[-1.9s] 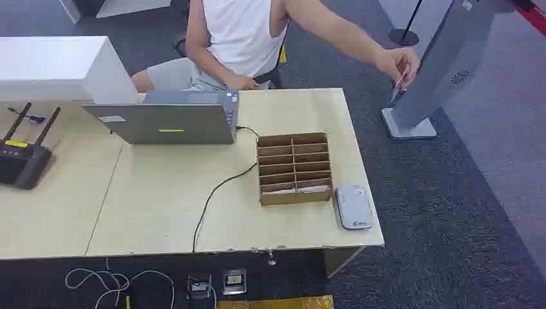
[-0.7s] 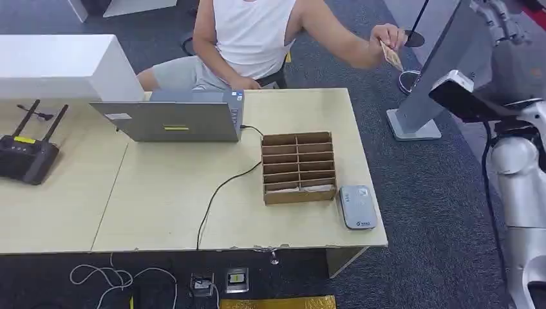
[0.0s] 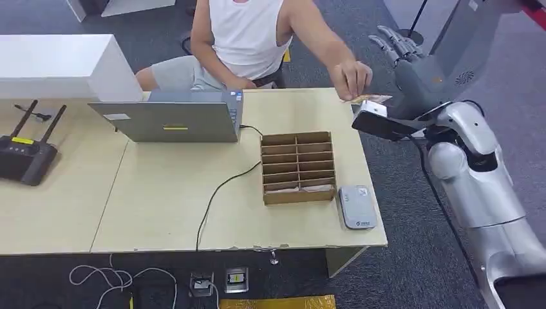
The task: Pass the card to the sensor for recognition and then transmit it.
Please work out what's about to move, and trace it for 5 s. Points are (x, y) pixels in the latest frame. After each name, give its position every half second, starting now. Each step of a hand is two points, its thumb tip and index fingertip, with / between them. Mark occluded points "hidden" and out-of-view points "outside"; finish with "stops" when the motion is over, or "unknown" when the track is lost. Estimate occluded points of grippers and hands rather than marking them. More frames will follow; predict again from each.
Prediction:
yellow printed card: (371, 100) (367, 83) (362, 101) (365, 152) (367, 189) (361, 195) (356, 200) (352, 203) (359, 181) (381, 83) (362, 54)
robot hand: (370, 102)/(369, 37) (369, 85)/(374, 65) (366, 100)/(363, 93) (369, 153)/(364, 146) (370, 189)/(367, 184) (365, 195)/(361, 190) (360, 199)/(355, 196) (356, 203)/(351, 200) (363, 180)/(358, 175) (388, 82)/(383, 77) (370, 52)/(364, 47)
human hand on the right: (348, 98)/(355, 96) (351, 89)/(358, 85) (319, 99)/(329, 96) (340, 144)/(347, 144) (333, 148)/(340, 150) (332, 148)/(338, 150) (332, 148)/(337, 151) (332, 148)/(337, 151) (332, 148)/(337, 151) (354, 93)/(368, 99) (344, 66)/(356, 75)

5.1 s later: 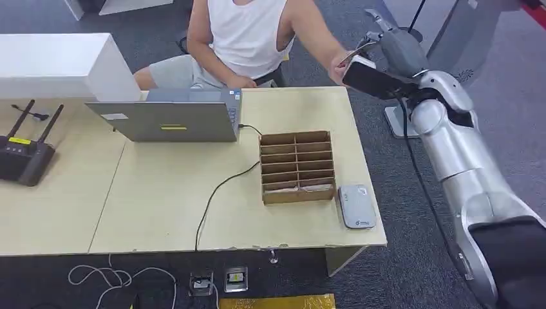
yellow printed card: (357, 52) (338, 79) (259, 95) (256, 119) stops
robot hand: (363, 50)/(358, 45) (340, 80)/(334, 73) (337, 91)/(362, 42) (347, 112)/(368, 65) (337, 177)/(351, 119) (331, 210)/(338, 156) (328, 228)/(329, 175) (325, 221)/(325, 172) (314, 212)/(316, 164) (308, 208)/(310, 161) (308, 203)/(310, 153)
human hand on the right: (340, 62)/(351, 73) (324, 82)/(336, 87) (265, 90)/(264, 98) (265, 115)/(267, 122) stops

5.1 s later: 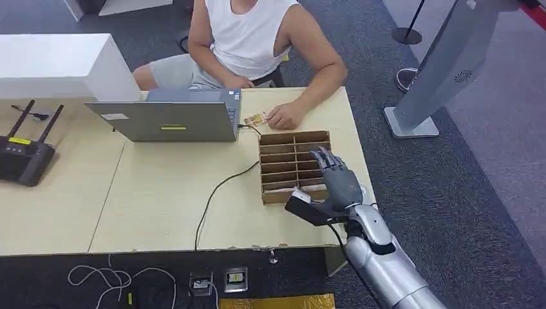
white card: (317, 188) (317, 188) (317, 188) (317, 188) (315, 189) (312, 192) (318, 160) (325, 105) (323, 89) (319, 94) (313, 112)
robot hand: (308, 202)/(311, 151) (307, 205)/(309, 155) (309, 207)/(311, 159) (311, 208)/(313, 164) (311, 200)/(309, 178) (313, 194)/(309, 188) (322, 159)/(316, 155) (332, 102)/(326, 99) (327, 91)/(321, 87) (326, 106)/(323, 88) (328, 137)/(330, 97)
human hand on the right: (266, 116)/(269, 124) (267, 116)/(270, 124) (267, 116)/(269, 124) (265, 117)/(268, 124) (266, 117)/(268, 124) (267, 117)/(270, 124) (275, 110)/(276, 118) (292, 95)/(290, 105) (306, 86)/(303, 95) (313, 92)/(307, 101) (314, 108)/(305, 117)

